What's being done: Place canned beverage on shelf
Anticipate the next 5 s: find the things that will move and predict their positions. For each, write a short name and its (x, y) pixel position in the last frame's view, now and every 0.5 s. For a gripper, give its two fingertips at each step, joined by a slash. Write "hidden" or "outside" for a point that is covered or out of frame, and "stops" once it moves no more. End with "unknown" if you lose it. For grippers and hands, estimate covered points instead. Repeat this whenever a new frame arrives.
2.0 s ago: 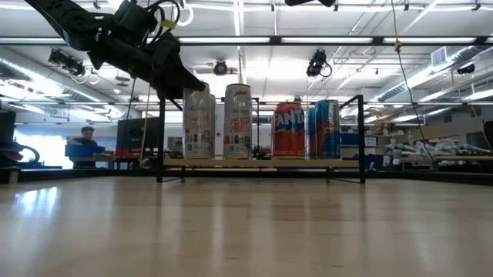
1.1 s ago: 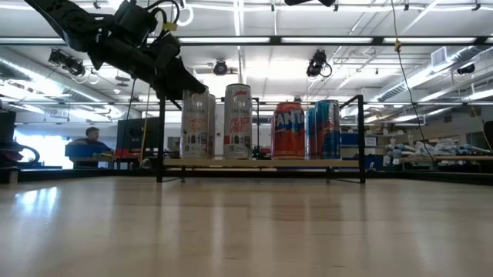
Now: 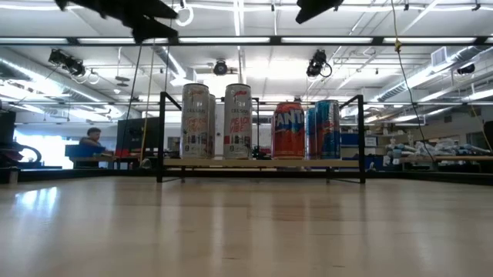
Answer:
robot's left gripper: (179, 36)/(179, 19) (125, 8)/outside (114, 38)/(110, 19) (130, 64)/(127, 49) (138, 87)/(136, 75) (138, 86)/(136, 75) (138, 87)/(136, 80) (138, 92)/(137, 83) (139, 85)/(138, 69) (140, 77)/(132, 58) (127, 59)/(99, 31)
robot's right gripper: (298, 11)/(297, 25) outside outside/(351, 0) (369, 31)/(354, 48) (393, 45)/(368, 66) (402, 69)/(375, 88) (412, 94)/(384, 110) (415, 105)/(387, 121) (414, 104)/(388, 122) (408, 62)/(383, 87) (384, 54)/(371, 77)

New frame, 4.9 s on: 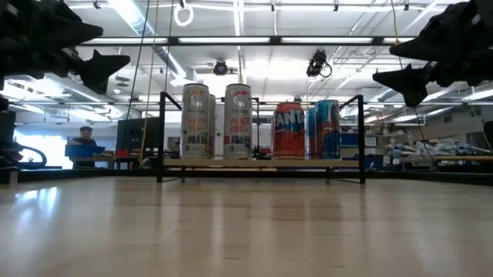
robot's left gripper: (129, 61)/(103, 34) (126, 51)/(97, 22) stops
robot's right gripper: (388, 55)/(372, 79) (385, 38)/(373, 63) (391, 25)/(377, 52) (385, 32)/(374, 57) stops

